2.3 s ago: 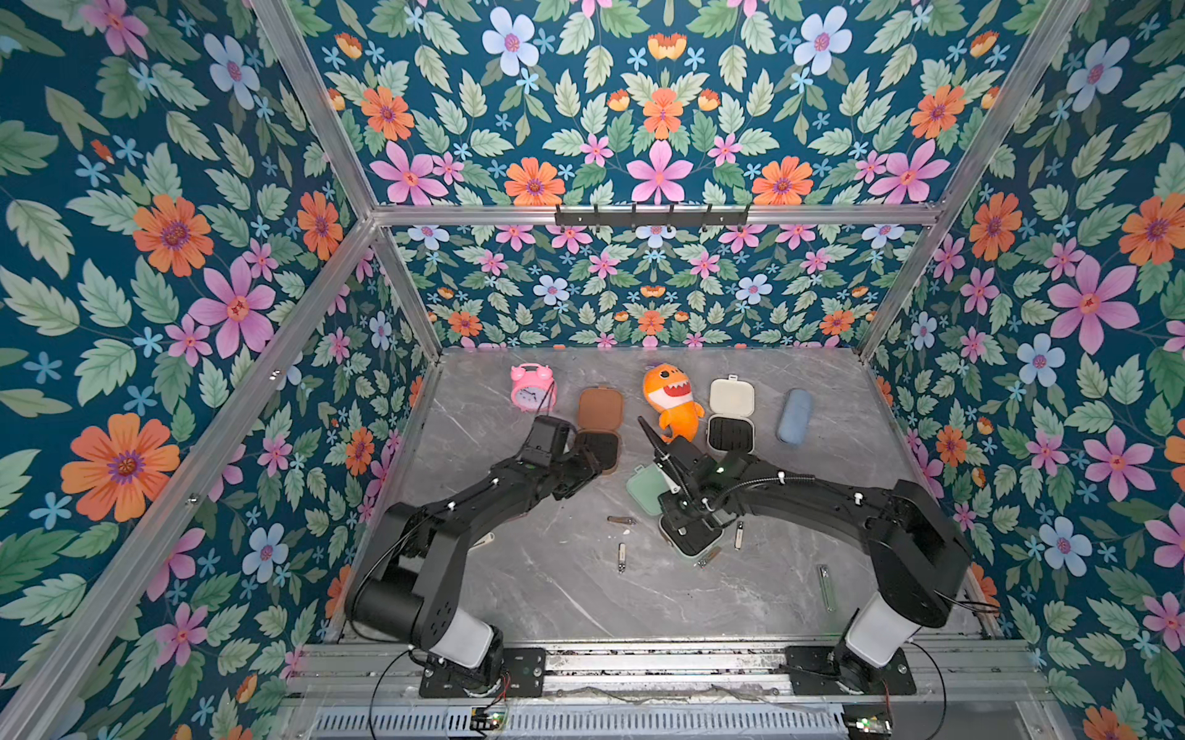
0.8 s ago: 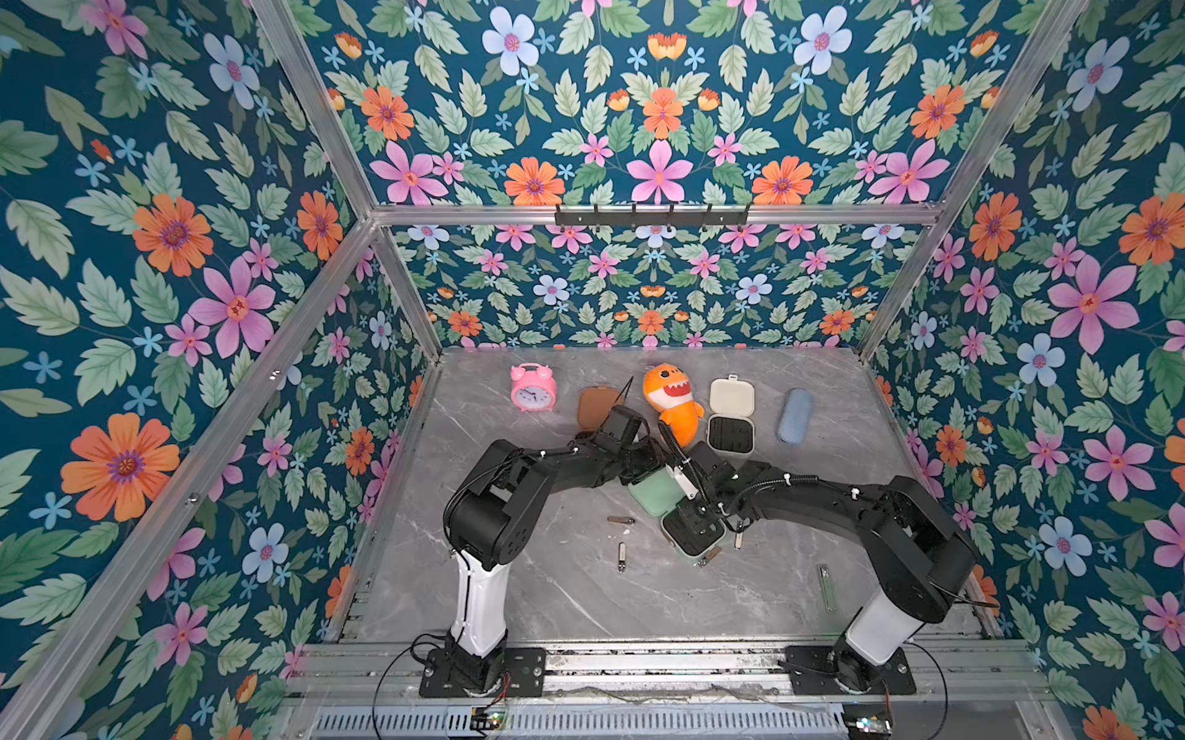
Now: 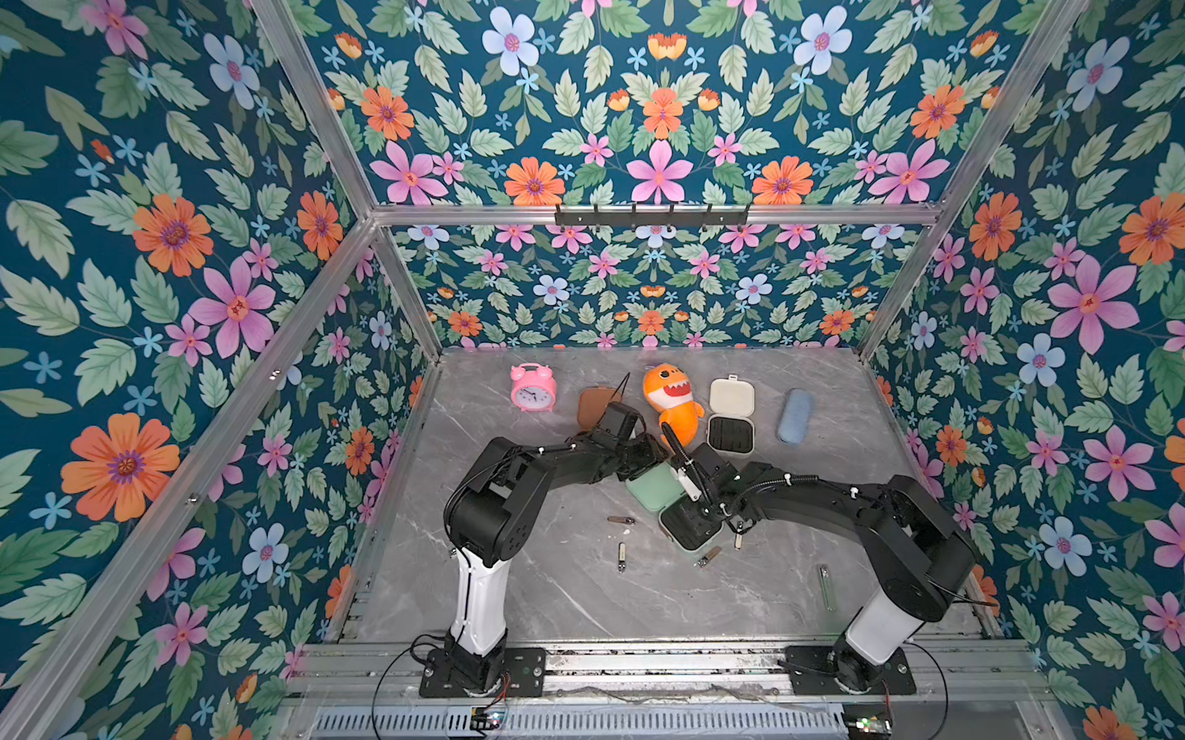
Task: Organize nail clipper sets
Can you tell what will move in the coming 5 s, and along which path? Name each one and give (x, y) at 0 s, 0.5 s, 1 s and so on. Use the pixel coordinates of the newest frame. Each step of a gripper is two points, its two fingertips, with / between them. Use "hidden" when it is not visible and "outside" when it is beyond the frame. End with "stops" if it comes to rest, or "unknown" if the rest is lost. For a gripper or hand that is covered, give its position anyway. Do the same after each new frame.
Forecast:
robot's right gripper: (692, 517)/(696, 514) (686, 510)/(690, 508) (686, 507)/(690, 504) (689, 509)/(692, 506) (688, 509)/(692, 507) (681, 513)/(686, 509) (679, 510)/(686, 506) (680, 506)/(693, 499) (680, 496)/(700, 487) (687, 486)/(717, 480) (680, 496)/(711, 491)

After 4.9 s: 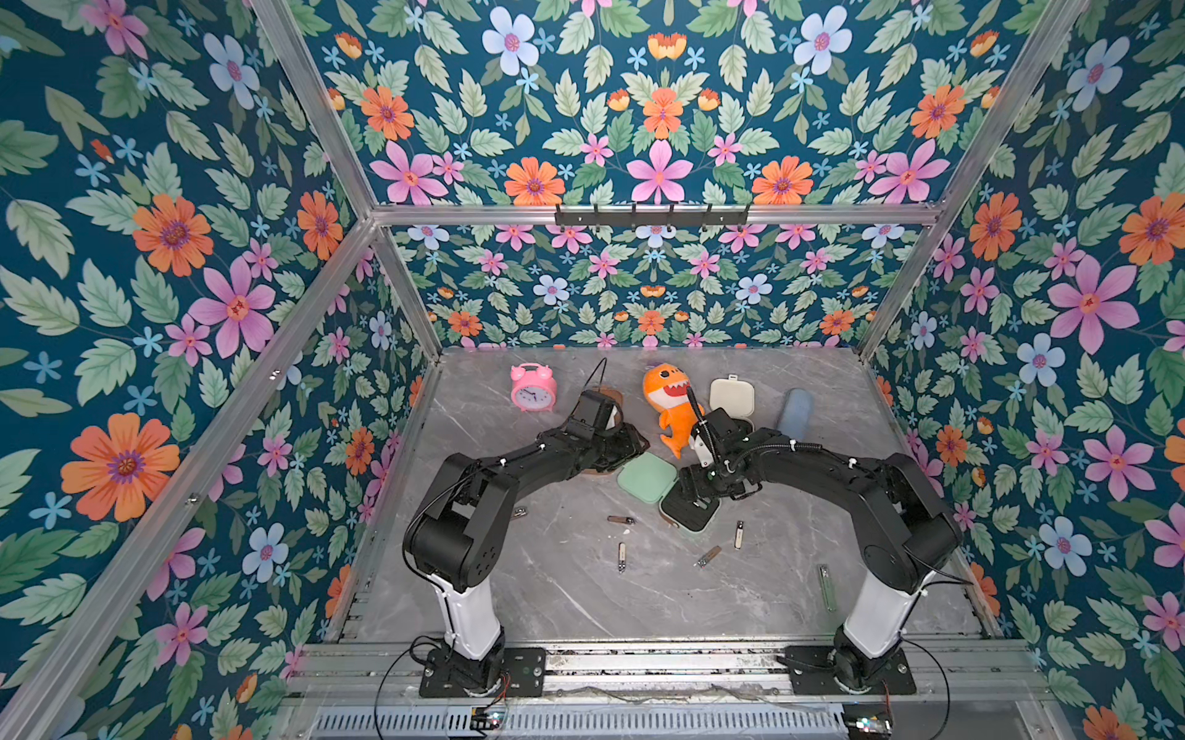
robot's right gripper: (681, 494)/(712, 489) (670, 511)/(701, 506) (681, 498)/(686, 497) stops

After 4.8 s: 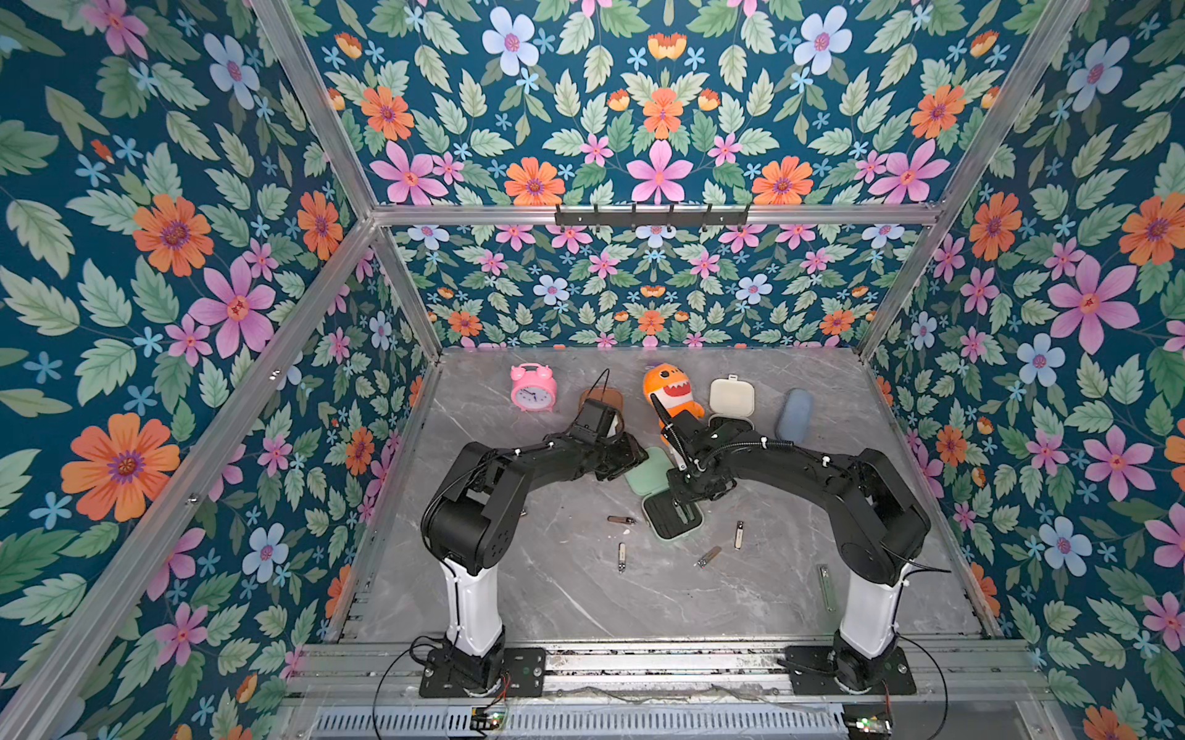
robot's right gripper: (679, 497)/(688, 495) (681, 499)/(687, 498) (684, 500)/(686, 499) (685, 503)/(688, 502) (694, 496)/(696, 495) (688, 496)/(696, 493) (692, 493)/(694, 492) (690, 496)/(691, 496) (688, 498)/(690, 498) (686, 483)/(690, 482) (759, 507)/(805, 524)

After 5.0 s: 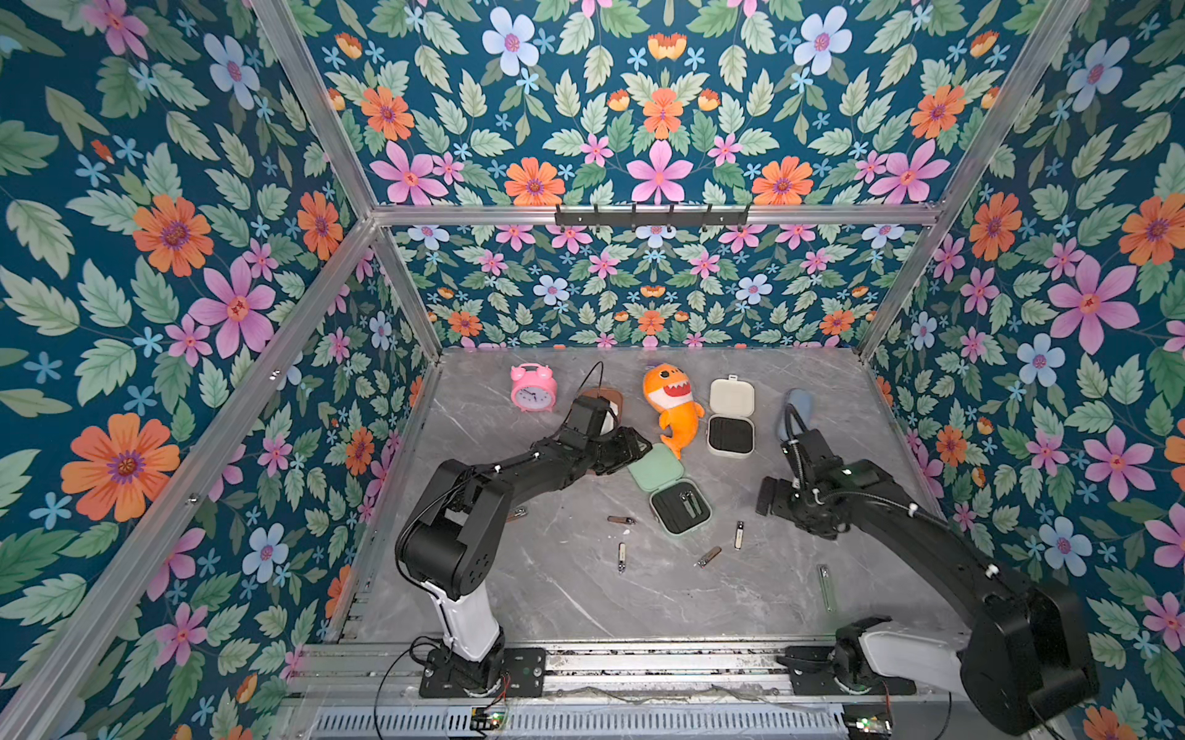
slim green manicure tool: (826, 588) (826, 588) (812, 584) (751, 545) (683, 502) (680, 506) stops
robot's right gripper: (759, 507)/(805, 524) (790, 555)/(834, 589) (801, 576)/(817, 590) (767, 521)/(772, 523) (677, 484)/(683, 482) (670, 498)/(675, 496) (673, 502)/(679, 500) stops

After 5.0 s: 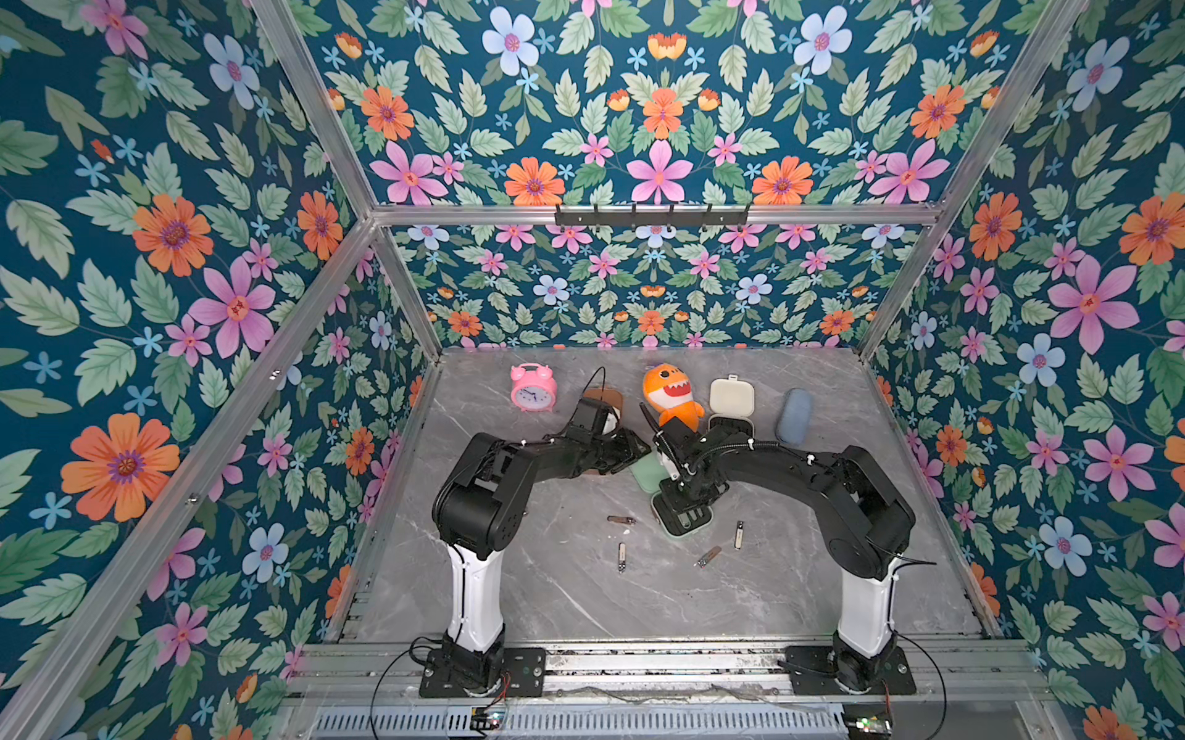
robot's right gripper: (675, 510)/(684, 507) (672, 502)/(687, 497) (676, 496)/(680, 494) (677, 501)/(683, 499) (698, 492)/(702, 491) (697, 489)/(699, 489) (695, 492)/(696, 492) (694, 495)/(695, 495) (695, 500)/(696, 499) (695, 499)/(696, 499) (689, 476)/(702, 474)

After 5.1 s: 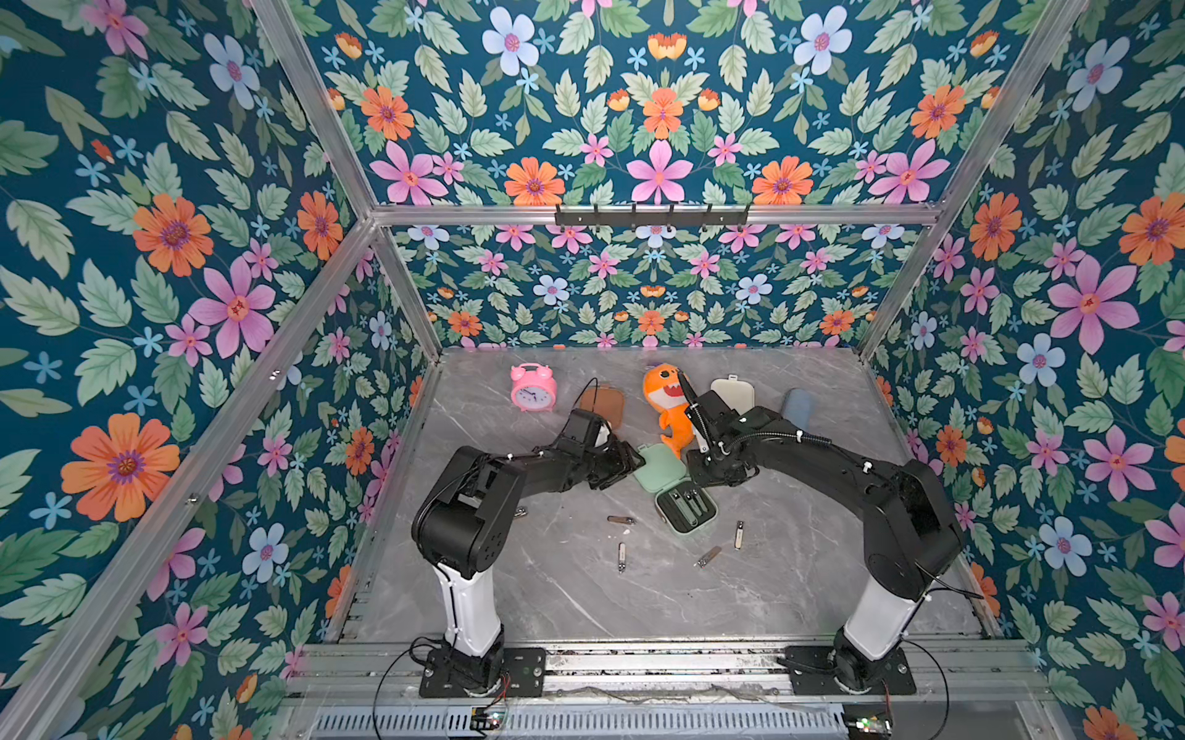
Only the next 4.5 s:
mint green manicure case: (674, 488) (675, 488) (676, 487) (673, 488) (667, 498) (655, 505) (648, 498) (657, 498) (660, 506) (664, 515)
green nail clipper: (694, 501) (696, 501) (696, 501) (694, 503) (687, 512) (676, 520) stops
slim green manicure tool: (681, 509) (681, 509) (681, 508) (679, 509) (672, 518) (663, 527) stops
robot's left gripper: (625, 473)/(643, 463) (632, 469)/(647, 460) (622, 473)/(639, 464) (618, 466)/(635, 457) (607, 466)/(625, 456) (607, 483)/(625, 472) (618, 471)/(633, 461) (630, 473)/(644, 464) (640, 468)/(653, 462) (653, 491)/(665, 485)
robot's right gripper: (693, 481)/(709, 479) (712, 509)/(729, 510) (708, 498)/(717, 498) (714, 509)/(715, 509) (702, 521)/(703, 521) (693, 525)/(694, 525) (686, 520)/(686, 519) (686, 517)/(706, 506) (700, 533)/(718, 530) (688, 539)/(695, 539)

